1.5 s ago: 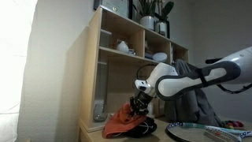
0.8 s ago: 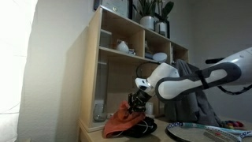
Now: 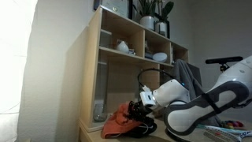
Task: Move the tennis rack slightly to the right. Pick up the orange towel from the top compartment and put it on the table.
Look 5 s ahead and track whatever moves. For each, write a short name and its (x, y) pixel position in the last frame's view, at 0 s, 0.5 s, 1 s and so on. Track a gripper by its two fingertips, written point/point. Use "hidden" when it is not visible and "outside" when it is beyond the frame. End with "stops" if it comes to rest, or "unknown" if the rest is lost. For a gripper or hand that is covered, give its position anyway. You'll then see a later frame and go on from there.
orange towel: (120, 122) (119, 122) (118, 122) (117, 122) (117, 122) (117, 122) (117, 122) (117, 122) (116, 122) (114, 124) (112, 125)
gripper: (127, 117)/(128, 118) (129, 119)/(129, 120) (121, 132)/(122, 133) outside outside (140, 140)/(141, 140) (140, 140)/(141, 140) (140, 140)/(141, 140) (140, 140)/(141, 140) (134, 133)/(134, 133) (120, 123)/(121, 123)

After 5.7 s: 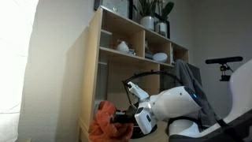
orange towel: (110, 125) (110, 122) (110, 120) (109, 121) (109, 124) (108, 128) (107, 128) stops
gripper: (112, 121)/(112, 121) (106, 102)/(107, 102) (102, 87)/(102, 87) (102, 88)/(102, 88) (100, 101)/(101, 101) (103, 138)/(104, 137) outside outside outside outside outside

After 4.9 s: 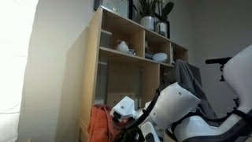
orange towel: (106, 129) (103, 129) (97, 131) (88, 133) (89, 133) (91, 133) (92, 131) (86, 126) (62, 116) (37, 105) (63, 103)
gripper: outside outside outside (69, 136)/(70, 135) (67, 126)/(68, 126) (70, 125)/(70, 124) (70, 124)/(71, 123) (60, 102)/(61, 101) (44, 40)/(45, 40) (44, 38)/(45, 38) (78, 46)/(79, 46)

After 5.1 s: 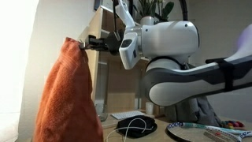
orange towel: (69, 103) (75, 104) (59, 107) (93, 101) (95, 101) (109, 100) (121, 102) (129, 109) (132, 121) (134, 127) (134, 127)
gripper: (81, 46)/(82, 46) (77, 41)/(78, 41) (87, 40)/(88, 40) (100, 47)/(101, 47) (108, 44)/(109, 44) (106, 45)/(106, 45) (121, 46)/(121, 47) (133, 63)/(134, 63) (143, 89)/(143, 89) (147, 107)/(147, 107) (147, 107)/(147, 107)

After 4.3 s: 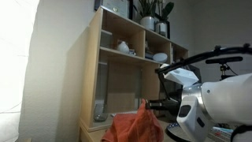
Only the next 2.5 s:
gripper: (147, 104)/(148, 104) (147, 107)/(147, 107) (147, 107)/(147, 107) (147, 107)/(147, 107) (145, 108)/(150, 108) (141, 108)/(156, 108)

